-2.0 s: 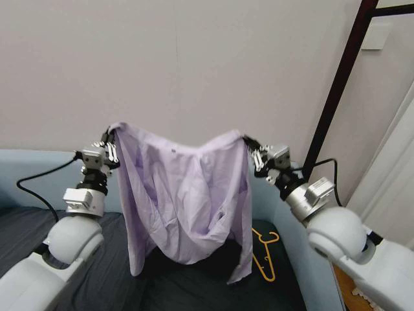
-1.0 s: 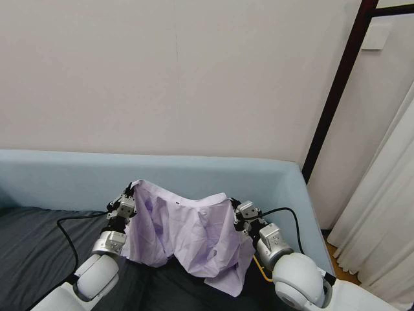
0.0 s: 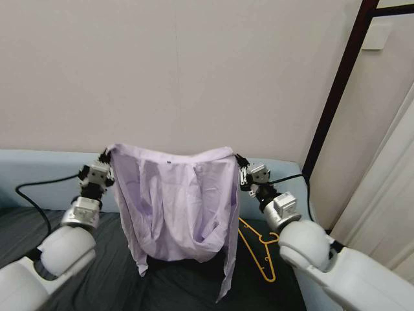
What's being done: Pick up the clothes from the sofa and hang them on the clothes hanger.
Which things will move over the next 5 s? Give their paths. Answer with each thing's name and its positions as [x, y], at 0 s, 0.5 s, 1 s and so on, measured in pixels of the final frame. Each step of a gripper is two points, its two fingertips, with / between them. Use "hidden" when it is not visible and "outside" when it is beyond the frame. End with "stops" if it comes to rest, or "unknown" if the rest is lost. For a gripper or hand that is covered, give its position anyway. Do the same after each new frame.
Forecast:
lilac shirt: [177, 209] [189, 238] [183, 242] [180, 244] stops
orange clothes hanger: [255, 247] [255, 247] [255, 247] [255, 247] [255, 247] [255, 247] [255, 247] [253, 230] [243, 205] [222, 211] [201, 217]
robot's left gripper: [98, 129]/[98, 129] [138, 183]/[139, 183] [137, 177]/[137, 177] [133, 174]/[133, 174] [129, 172]/[130, 172] [130, 173]/[130, 173] [133, 175]/[133, 175] [132, 174]/[133, 174] [133, 169]/[133, 169] [131, 166]/[131, 167] [138, 172]/[138, 172]
robot's right gripper: [243, 145]/[243, 145] [223, 183]/[223, 183] [245, 207]/[236, 208] [272, 230]/[253, 233] [275, 246]/[256, 249] [278, 250]/[264, 251] [272, 253]/[268, 253] [271, 244]/[270, 244] [260, 213]/[260, 213] [239, 228]/[238, 229] [217, 225]/[217, 226]

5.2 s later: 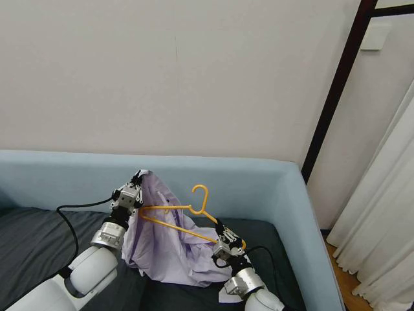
lilac shirt: [180, 245] [184, 247] [184, 246] [185, 245] [180, 240] [176, 236] [176, 228] [177, 221] [181, 220] [186, 225] [176, 231]
orange clothes hanger: [193, 219] [194, 211] [201, 207] [198, 202] [192, 199] [186, 196] [186, 188] [188, 178] [193, 175] [200, 178] [188, 185]
robot's left gripper: [140, 173]/[140, 173] [153, 188]/[153, 188] [148, 178]/[148, 178] [160, 194]/[160, 194] [156, 185]/[156, 185] [174, 195]/[175, 195] [178, 197]/[178, 197] [189, 192]/[189, 192] [185, 192]/[187, 193] [145, 197]/[162, 206] [125, 149]/[145, 172]
robot's right gripper: [218, 222]/[217, 222] [214, 215]/[213, 215] [232, 213]/[231, 214] [220, 205]/[219, 205] [219, 199]/[218, 200] [209, 198]/[208, 198] [215, 188]/[214, 189] [213, 181]/[212, 181] [217, 176]/[216, 177] [227, 177]/[226, 177] [212, 185]/[211, 186]

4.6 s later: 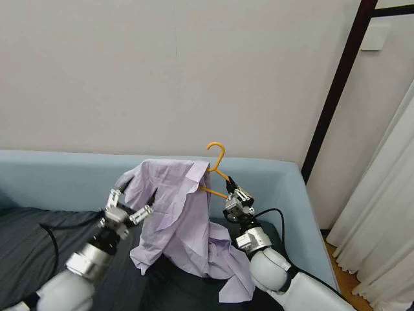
lilac shirt: [188, 225] [174, 232] [166, 238] [167, 240] [171, 241] [174, 240] [169, 238] stops
orange clothes hanger: [202, 178] [184, 187] [175, 195] [174, 197] [176, 195] [176, 191] [172, 188] [168, 189] [165, 189] stops
robot's left gripper: [133, 177]/[155, 188] [123, 155]/[137, 180] [144, 178]/[150, 202] [152, 196]/[153, 212] [159, 200]/[159, 202] [160, 200]/[160, 202] [155, 191]/[155, 193] [150, 193]/[151, 194] [150, 194]/[150, 196] [149, 197]/[149, 199] [148, 198]/[148, 199]
robot's right gripper: [229, 179]/[228, 180] [206, 187]/[205, 188] [204, 194]/[203, 195] [201, 193]/[201, 194] [201, 190]/[200, 191] [199, 186]/[192, 193] [204, 216]/[193, 237] [215, 227]/[206, 248] [220, 228]/[213, 248] [219, 225]/[213, 238] [214, 231]/[212, 234]

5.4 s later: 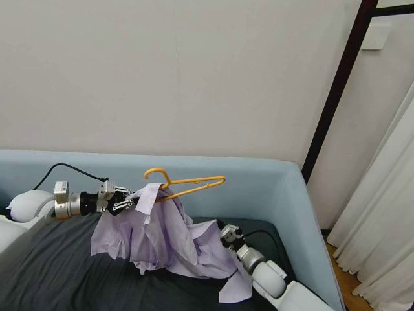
lilac shirt: [169, 239] [173, 224] [173, 218] [175, 214] [187, 222] [191, 222] [190, 213] [190, 222] [190, 223] stops
orange clothes hanger: [164, 189] [168, 188] [166, 193] [169, 193] [181, 197] [183, 178] [180, 166] [190, 185] [191, 188] stops
robot's left gripper: [149, 196]/[150, 198] [151, 195]/[151, 197] [148, 200]/[149, 202] [143, 199]/[143, 200] [164, 206]/[164, 207] [165, 189]/[166, 190] [162, 176]/[163, 178] [170, 192]/[170, 194] [174, 202]/[175, 203] stops
robot's right gripper: [218, 222]/[218, 222] [235, 171]/[235, 171] [245, 155]/[245, 155] [239, 140]/[239, 140] [219, 162]/[219, 162] [223, 199]/[223, 200] [216, 206]/[206, 220] [228, 173]/[203, 188] [219, 182]/[196, 197] [222, 184]/[212, 189] [212, 187]/[212, 187]

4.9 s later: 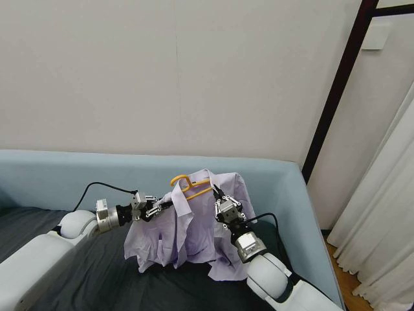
lilac shirt: [191, 225] [190, 224] [190, 224] [190, 227] [190, 231] [189, 235] [190, 240] [193, 237] [199, 223] [208, 210] [227, 195]
orange clothes hanger: [193, 190] [190, 188] [188, 187] [188, 195] [188, 202] [187, 209] [187, 216] [191, 211] [195, 188] [202, 164] [217, 137]
robot's left gripper: [173, 200]/[174, 201] [171, 197]/[172, 198] [170, 194]/[170, 196] [168, 193]/[169, 195] [165, 198]/[166, 200] [168, 210]/[168, 211] [170, 214]/[170, 216] [172, 219]/[172, 220] [165, 198]/[165, 206] [145, 150]/[151, 172] [139, 153]/[156, 168]
robot's right gripper: [215, 187]/[214, 187] [206, 193]/[206, 193] [208, 198]/[207, 199] [197, 201]/[186, 215] [233, 177]/[214, 198] [235, 199]/[226, 224] [229, 216]/[226, 234] [226, 229]/[226, 232] [230, 224]/[230, 226] [241, 177]/[240, 179] [259, 129]/[258, 131]

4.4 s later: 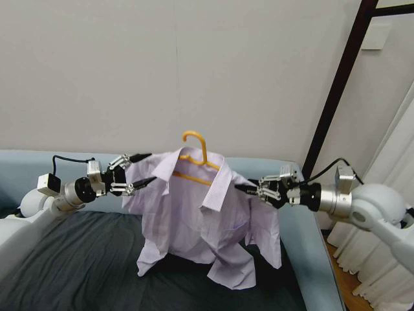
lilac shirt: [204, 213] [223, 198] [242, 183] [264, 181] [271, 172] [305, 161] [336, 161] [358, 157] [352, 130] [348, 124] [346, 121]
orange clothes hanger: [199, 169] [214, 142] [230, 116] [255, 108] [264, 97] [320, 81] [367, 71] [396, 61] [375, 48] [381, 43] [383, 42]
robot's left gripper: [151, 158]/[154, 179] [134, 147]/[149, 163] [157, 181]/[178, 190] [168, 217]/[188, 229] [175, 235]/[195, 250] [174, 229]/[195, 244] [177, 226]/[197, 242] [176, 221]/[197, 237] [172, 222]/[193, 237] [171, 221]/[192, 234] [170, 219]/[192, 231]
robot's right gripper: [238, 185]/[238, 187] [258, 131]/[257, 133] [267, 127]/[265, 129] [290, 120]/[287, 122] [290, 116]/[288, 118] [355, 95]/[352, 96] outside outside [386, 57]/[383, 57] [384, 49]/[381, 49] [375, 51]/[372, 51]

